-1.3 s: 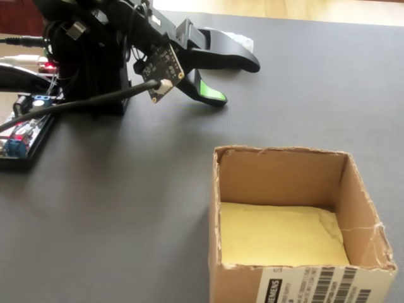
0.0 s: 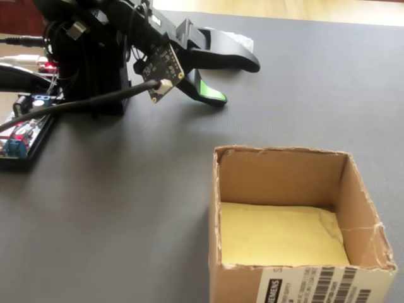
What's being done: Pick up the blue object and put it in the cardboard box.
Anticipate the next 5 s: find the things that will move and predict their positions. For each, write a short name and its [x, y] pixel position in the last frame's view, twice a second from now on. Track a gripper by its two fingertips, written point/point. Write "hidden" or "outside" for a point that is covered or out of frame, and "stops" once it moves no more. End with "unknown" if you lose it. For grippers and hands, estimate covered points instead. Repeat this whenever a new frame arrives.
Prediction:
light blue thread spool: [225, 47] [225, 47] [225, 47] [225, 47] [225, 47] [225, 47] [225, 47] [223, 49] [239, 44] [259, 37] [280, 37]
black robot gripper: [225, 102]/[258, 68] [225, 102]/[258, 68] [223, 97]/[256, 61] [215, 86]/[245, 47] [205, 69]/[231, 28] [209, 51]/[239, 12] [202, 56]/[233, 26] [198, 64]/[226, 36] [216, 58]/[241, 31] [240, 50]/[261, 23] [265, 49]/[290, 21]

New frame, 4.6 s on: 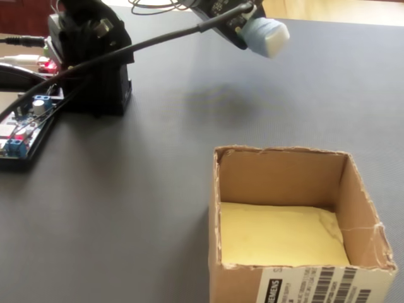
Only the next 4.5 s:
light blue thread spool: [263, 36] [285, 38] [287, 56] [288, 122] [289, 189] [289, 218] [286, 222] [285, 225] stops
black robot gripper: [244, 48]/[264, 21] [270, 49]/[296, 21] [273, 62]/[307, 37] [284, 97]/[317, 68] [296, 132]/[327, 99] [303, 140]/[334, 104] [301, 87]/[332, 44] [276, 68]/[307, 27] [230, 103]/[264, 74] [227, 105]/[258, 76]

